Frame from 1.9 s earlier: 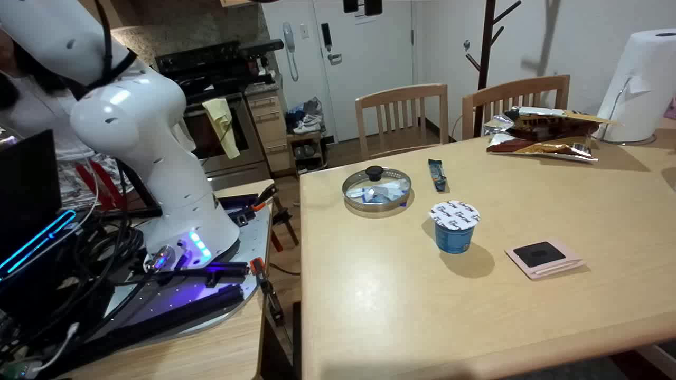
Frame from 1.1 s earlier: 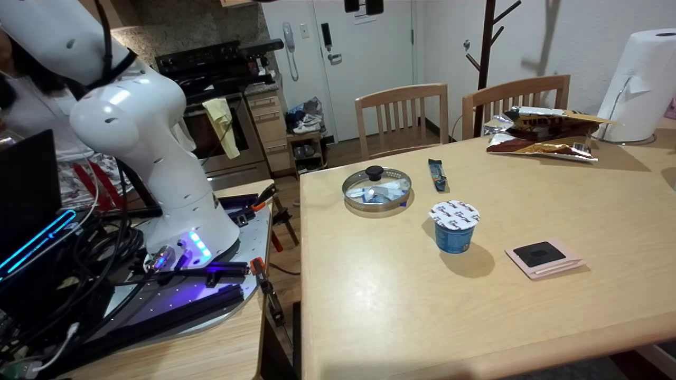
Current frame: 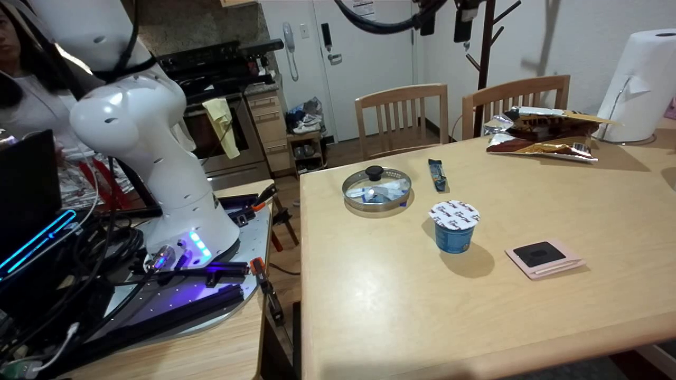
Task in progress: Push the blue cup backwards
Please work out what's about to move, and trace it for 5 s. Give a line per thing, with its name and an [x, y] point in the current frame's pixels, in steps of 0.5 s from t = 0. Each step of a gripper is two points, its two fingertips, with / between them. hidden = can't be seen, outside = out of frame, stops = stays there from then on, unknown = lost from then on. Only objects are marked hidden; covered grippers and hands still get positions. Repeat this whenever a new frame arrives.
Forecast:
gripper: [460, 41]/[429, 36] [476, 95]/[445, 83] [479, 119]/[449, 104] [491, 122]/[460, 108] [505, 150]/[474, 134] [503, 180]/[474, 161] [510, 205]/[481, 184] [507, 223]/[483, 198] [497, 229]/[478, 203] [493, 233]/[475, 206] [495, 232]/[482, 211]

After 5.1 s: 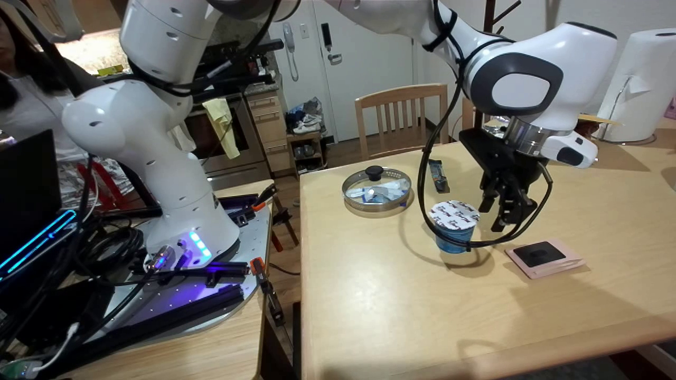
blue cup with foil lid: [454, 226] [454, 226] [454, 226] [454, 226] [451, 226] [443, 229] [438, 231] [437, 232] [433, 233] [418, 237] [404, 241]
gripper: [496, 231]/[483, 212] [491, 224]/[488, 220] [487, 220]/[487, 220] [484, 223]/[484, 222] [470, 227]/[470, 227] [461, 229]/[461, 229] [459, 236]/[459, 236] [457, 230]/[456, 229] [453, 231]/[452, 231] [437, 245]/[437, 245] [420, 249]/[420, 249]

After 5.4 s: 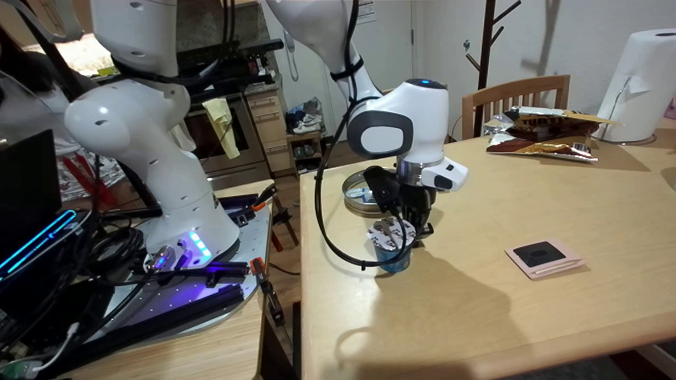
blue cup with foil lid: [392, 244] [389, 246] [386, 248] [383, 250] [376, 253] [360, 259] stops
gripper: [413, 246]/[413, 246] [409, 247]/[409, 247] [410, 256]/[410, 255] [410, 258]/[410, 257] [406, 258]/[405, 258] [393, 267]/[393, 267] [387, 265]/[385, 261] [388, 265]/[384, 258] [389, 265]/[385, 257] [427, 244]/[411, 228] [442, 214]/[420, 198]

